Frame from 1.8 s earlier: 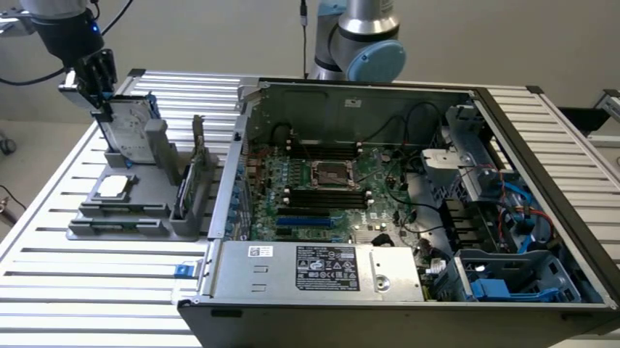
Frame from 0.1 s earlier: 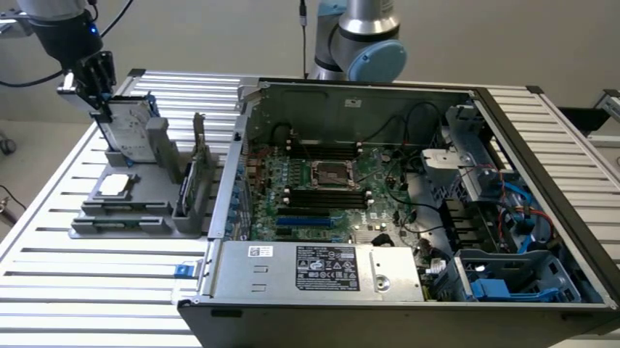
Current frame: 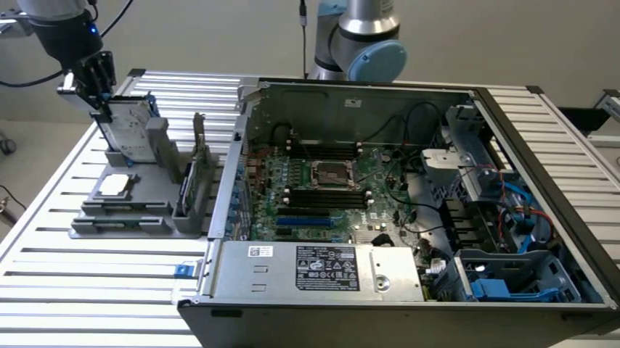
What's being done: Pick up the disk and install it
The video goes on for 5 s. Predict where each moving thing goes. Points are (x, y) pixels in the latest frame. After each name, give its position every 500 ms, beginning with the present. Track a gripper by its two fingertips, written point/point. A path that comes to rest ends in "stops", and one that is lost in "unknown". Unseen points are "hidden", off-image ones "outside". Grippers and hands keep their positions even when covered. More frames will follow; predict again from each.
hard disk in blue caddy: (133, 130) (133, 130) (132, 129) (130, 126) (125, 117) (120, 106) (117, 94) (116, 83) (117, 72) (120, 61) (124, 49)
gripper: (114, 116)/(109, 123) (114, 116)/(109, 123) (114, 116)/(109, 123) (112, 112)/(107, 120) (107, 101)/(102, 109) (102, 90)/(96, 98) (96, 79)/(90, 86) (95, 67)/(89, 74) (96, 54)/(89, 62) (98, 43)/(92, 50) (102, 30)/(96, 38)

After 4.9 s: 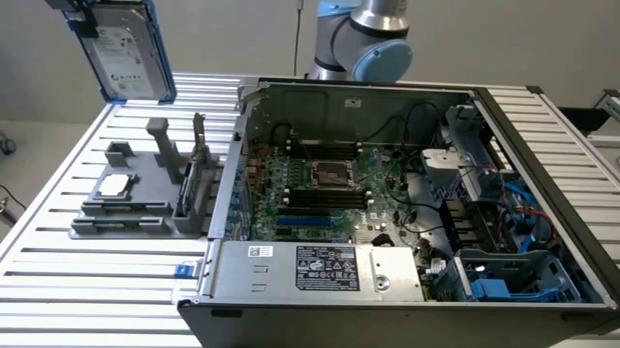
hard disk in blue caddy: (123, 51) (129, 42) (139, 36) (151, 34) (166, 34) (181, 34) (197, 34) (215, 35) (232, 36) (248, 36) (265, 38)
gripper: (101, 33)/(95, 40) (105, 20)/(99, 27) (114, 12)/(108, 20) (128, 11)/(122, 19) (143, 12)/(137, 19) (158, 12)/(153, 19) (174, 12)/(170, 20) (191, 13)/(187, 21) (208, 14)/(205, 22) (225, 15)/(223, 24) (243, 17)/(242, 25)

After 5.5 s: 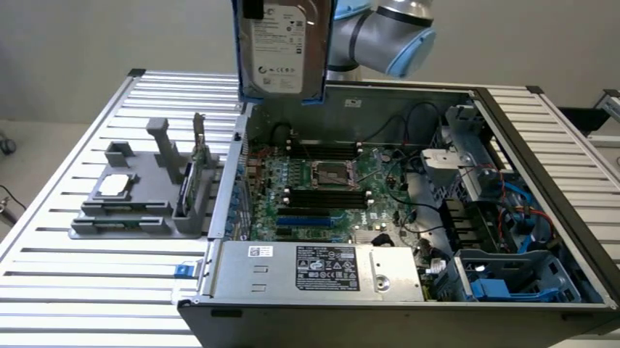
hard disk in blue caddy: (285, 40) (306, 42) (328, 44) (349, 46) (371, 50) (392, 54) (414, 58) (436, 63) (458, 70) (478, 78) (497, 87)
gripper: (262, 18)/(261, 27) (281, 19)/(281, 28) (301, 21)/(302, 31) (322, 24)/(324, 34) (342, 28)/(345, 38) (363, 32)/(367, 43) (384, 37)/(389, 48) (406, 42)/(412, 53) (428, 47)/(436, 59) (450, 54)/(459, 66) (470, 61)/(481, 74)

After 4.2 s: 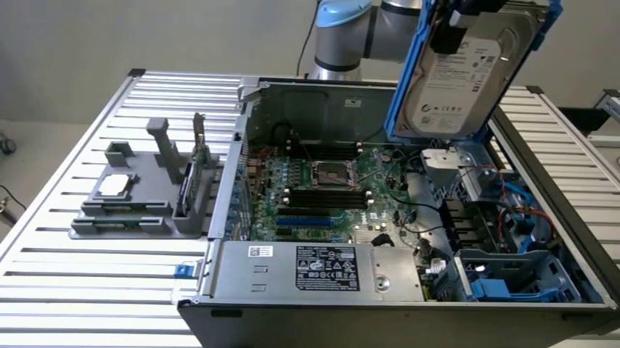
hard disk in blue caddy: (467, 72) (486, 81) (505, 90) (523, 99) (540, 110) (553, 124) (566, 138) (579, 152) (583, 166) (581, 176) (577, 185)
gripper: (437, 50)/(445, 62) (458, 56)/(468, 69) (479, 64)/(490, 77) (497, 73)/(510, 87) (515, 84)/(530, 99) (534, 96)/(551, 113) (556, 108)/(575, 127) (580, 122)/(602, 143) (588, 136)/(610, 158) (585, 147)/(606, 169) (580, 156)/(601, 178)

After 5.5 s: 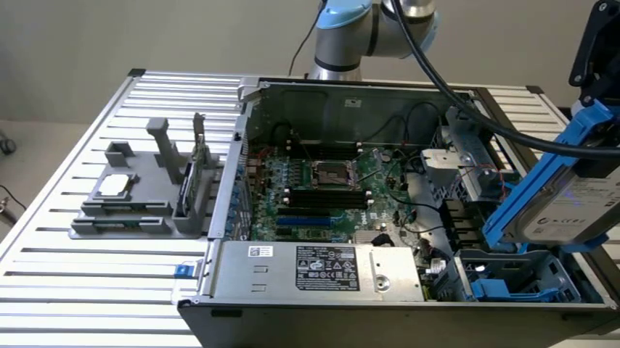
hard disk in blue caddy: (573, 193) (572, 194) (572, 194) (572, 194) (571, 195) (569, 197) (566, 200) (564, 202) stops
gripper: (575, 164)/(595, 186) (574, 166)/(593, 188) (574, 166)/(593, 188) (574, 166)/(593, 188) (574, 166)/(593, 188) (572, 167)/(591, 189) (564, 175)/(582, 197) (561, 178)/(579, 200) stops

